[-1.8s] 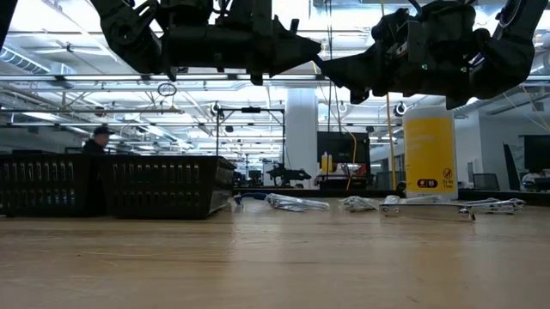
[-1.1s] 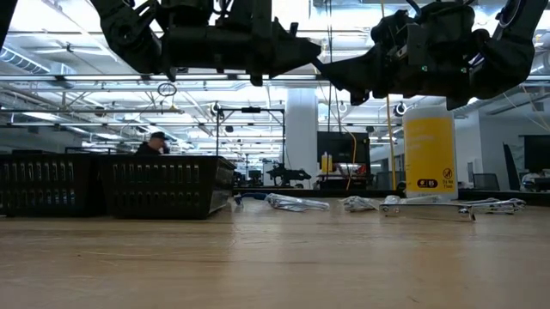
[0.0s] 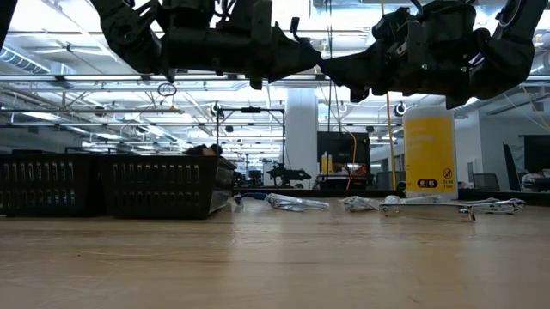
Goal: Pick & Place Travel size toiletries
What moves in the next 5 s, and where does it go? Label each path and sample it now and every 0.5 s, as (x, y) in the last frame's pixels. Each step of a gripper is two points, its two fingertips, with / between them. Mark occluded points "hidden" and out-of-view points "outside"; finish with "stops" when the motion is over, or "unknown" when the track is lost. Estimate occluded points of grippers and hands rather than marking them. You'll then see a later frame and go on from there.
dark razor: (310, 49) (310, 49) (310, 48) (310, 48) (310, 48) (310, 48) (311, 52) (296, 51) (183, 73) hidden hidden
robot's left gripper: (317, 61)/(320, 57) (317, 54)/(320, 49) (317, 54)/(320, 50) (317, 54)/(320, 50) (317, 54)/(320, 50) (317, 54)/(320, 50) (318, 54)/(319, 54) (307, 48)/(307, 48) (193, 56)/(193, 55) (82, 128)/(83, 126) (78, 138)/(83, 116)
robot's right gripper: (322, 65)/(321, 67) (322, 65)/(321, 67) (322, 64)/(321, 65) (322, 64)/(321, 65) (322, 65)/(321, 66) (322, 65)/(321, 66) (322, 66)/(321, 67) (327, 73)/(319, 87) (338, 71)/(328, 87) stops

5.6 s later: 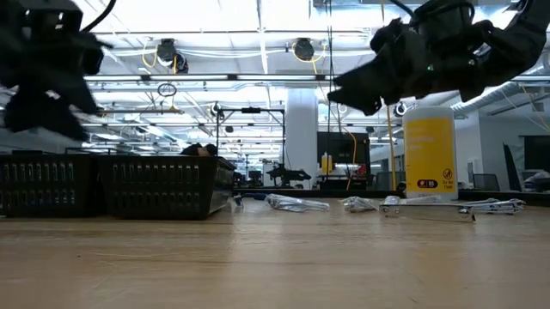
blue-handled razor: (256, 198) (256, 198) (256, 198) (255, 199) (267, 196) (297, 149) (300, 72) (297, 36) stops
robot's left gripper: (88, 140)/(96, 116) (186, 43)/(185, 20) (200, 60)/(204, 45) (209, 90)/(216, 79) (211, 88)/(218, 77) (211, 88)/(218, 77) (227, 71)/(233, 57) (262, 50)/(268, 39) (302, 35)/(310, 23) (306, 39)/(308, 35) (301, 33)/(301, 32)
robot's right gripper: (333, 82)/(327, 96) (297, 166)/(296, 168) (292, 204)/(292, 202) (296, 207)/(294, 207) (299, 202)/(298, 201) (306, 148)/(306, 148) (309, 78)/(309, 79) (311, 53)/(310, 55) (311, 55)/(310, 56) (311, 57)/(310, 58) (312, 83)/(310, 89)

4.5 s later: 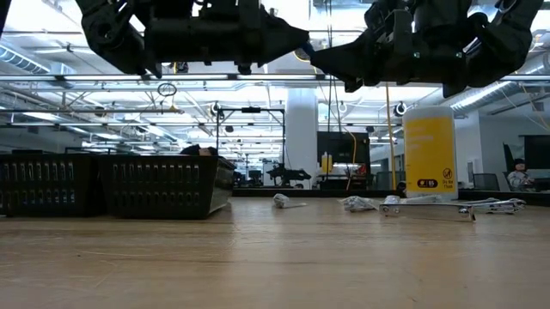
blue-handled razor: (297, 39) (294, 37) (174, 57) hidden hidden hidden hidden hidden hidden hidden hidden
plastic-wrapped white toiletry: (413, 201) (413, 201) (413, 201) (413, 201) (413, 201) (413, 201) (413, 201) (406, 197) (371, 177) (321, 37) (324, 36)
robot's left gripper: (306, 39)/(308, 35) (301, 33)/(301, 32) (187, 80)/(188, 79) (103, 133)/(107, 128) (110, 137)/(118, 123) (180, 24)/(174, 0) (194, 43)/(196, 30) (205, 86)/(211, 80) (220, 78)/(226, 69) (275, 54)/(278, 41) (314, 31)/(317, 16)
robot's right gripper: (311, 57)/(310, 58) (312, 83)/(310, 89) (314, 101)/(313, 109) (314, 102)/(313, 111) (314, 101)/(313, 111) (340, 153)/(342, 155) (414, 196)/(414, 194) (421, 211)/(421, 209) (377, 180)/(377, 179) (318, 46)/(317, 48) (320, 38)/(319, 41)

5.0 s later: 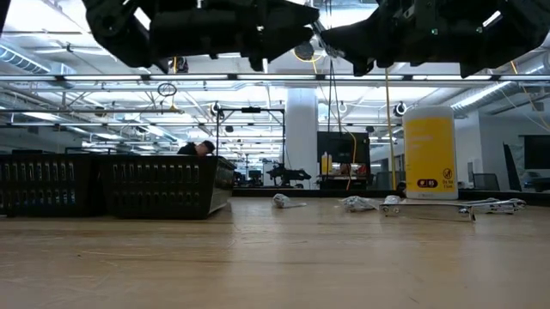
plastic-wrapped white toiletry: (324, 36) (326, 37) (325, 35) (256, 73) (188, 110) (158, 146) hidden hidden hidden hidden hidden
plastic-wrapped white toiletry: (289, 202) (289, 202) (289, 202) (289, 202) (289, 202) (289, 202) (289, 202) (289, 202) (289, 202) (325, 201) (340, 201)
robot's left gripper: (314, 31)/(317, 16) (329, 33)/(334, 19) (331, 31)/(333, 24) (325, 17)/(326, 14) (219, 99)/(220, 97) (171, 151)/(175, 146) (175, 164)/(180, 159) (172, 168)/(184, 153) (238, 111)/(247, 90) (257, 91)/(262, 73) (257, 95)/(262, 80)
robot's right gripper: (320, 38)/(319, 41) (321, 42)/(319, 45) (321, 40)/(319, 43) (325, 86)/(322, 92) (330, 107)/(328, 114) (329, 106)/(327, 113) (331, 110)/(330, 119) (330, 110)/(329, 118) (277, 162)/(282, 165) (315, 209)/(318, 206) (344, 182)/(347, 183)

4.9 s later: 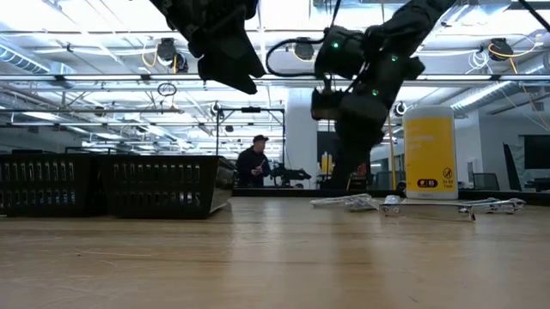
plastic-wrapped white toiletry: (340, 201) (340, 201) (338, 202) (333, 170) (328, 139) (337, 102) (345, 65) (338, 43) (310, 44) (282, 44) (217, 82)
robot's left gripper: (257, 94)/(262, 79) (256, 97)/(262, 83) (258, 95)/(265, 81) (258, 95)/(265, 81) (258, 98)/(268, 87) (307, 52)/(320, 38) (327, 44)/(342, 28) (343, 42)/(355, 23) (347, 34)/(352, 26) (334, 32)/(336, 27) (229, 82)/(231, 77)
robot's right gripper: (338, 180)/(339, 184) (349, 201)/(350, 201) (351, 216)/(351, 216) (357, 221)/(357, 220) (323, 137)/(323, 138) (342, 53)/(341, 56) (344, 40)/(343, 43) (344, 41)/(342, 44) (343, 43)/(342, 46) (339, 70)/(337, 79) (338, 76)/(337, 89)

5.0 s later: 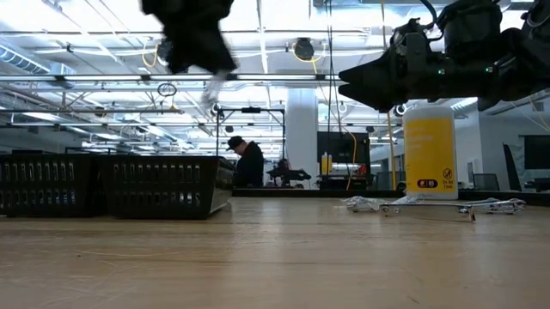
clear-wrapped toiletry packet: (493, 206) (493, 206) (493, 206) (496, 206) (500, 207) (502, 207) (495, 205) (491, 205) (484, 205) stops
robot's left gripper: (234, 76)/(237, 71) (201, 134)/(206, 127) (188, 152)/(202, 130) (229, 94)/(228, 65) (227, 82)/(225, 64) (220, 76)/(220, 54) stops
robot's right gripper: (338, 76)/(337, 89) (338, 78)/(337, 90) (338, 78)/(337, 90) (339, 110)/(338, 118) (441, 178)/(433, 180) (513, 215)/(502, 216) (508, 189)/(494, 190) (527, 203)/(513, 200) (494, 196)/(482, 197) (490, 196)/(485, 193) (494, 198)/(487, 200)

